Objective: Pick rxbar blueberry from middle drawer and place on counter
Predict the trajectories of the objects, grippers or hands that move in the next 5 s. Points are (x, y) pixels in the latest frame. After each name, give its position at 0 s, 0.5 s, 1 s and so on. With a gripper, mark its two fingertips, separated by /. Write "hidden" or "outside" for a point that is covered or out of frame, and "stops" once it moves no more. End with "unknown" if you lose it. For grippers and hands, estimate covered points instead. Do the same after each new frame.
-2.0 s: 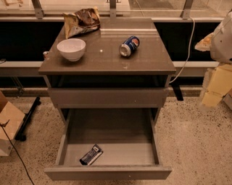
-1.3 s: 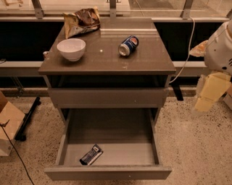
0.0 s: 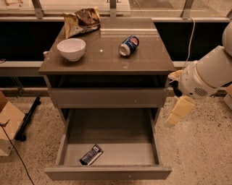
white robot gripper with yellow fingers: (169, 76)/(167, 126) (155, 91)/(151, 137) (141, 107)/(138, 148) (139, 108)/(136, 149) (129, 113)/(126, 153) (118, 118)/(115, 155) (110, 121)/(107, 155) (108, 122)/(105, 156) (103, 124)/(101, 158) (98, 125)/(98, 158) (94, 128)/(94, 159)

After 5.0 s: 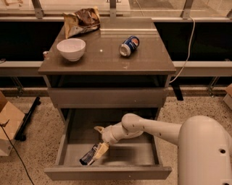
dark blue rxbar blueberry bar: (91, 155) (91, 155) (91, 155) (91, 155) (91, 153) (92, 151) (94, 150) (98, 143) (105, 135) (110, 107) (114, 79)
white robot gripper with yellow fingers: (94, 128)/(94, 159) (94, 131)/(93, 163) (93, 133)/(93, 165) (93, 135)/(92, 165) (92, 139)/(90, 161) (91, 142)/(89, 157) (92, 143)/(90, 155) (97, 136)/(95, 148) (104, 128)/(102, 141) (108, 100)/(106, 113) (112, 72)/(111, 86)

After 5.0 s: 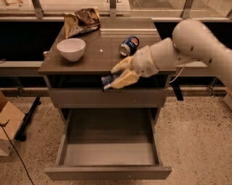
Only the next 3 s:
dark blue rxbar blueberry bar: (114, 79) (113, 66) (113, 65) (116, 61) (119, 56) (123, 56) (125, 56)
white robot gripper with yellow fingers: (112, 72)/(111, 86) (111, 56)/(109, 71) (111, 56)/(109, 70) (116, 52)/(113, 65) (120, 48)/(116, 59) (125, 48)/(120, 58) (128, 48)/(123, 57)

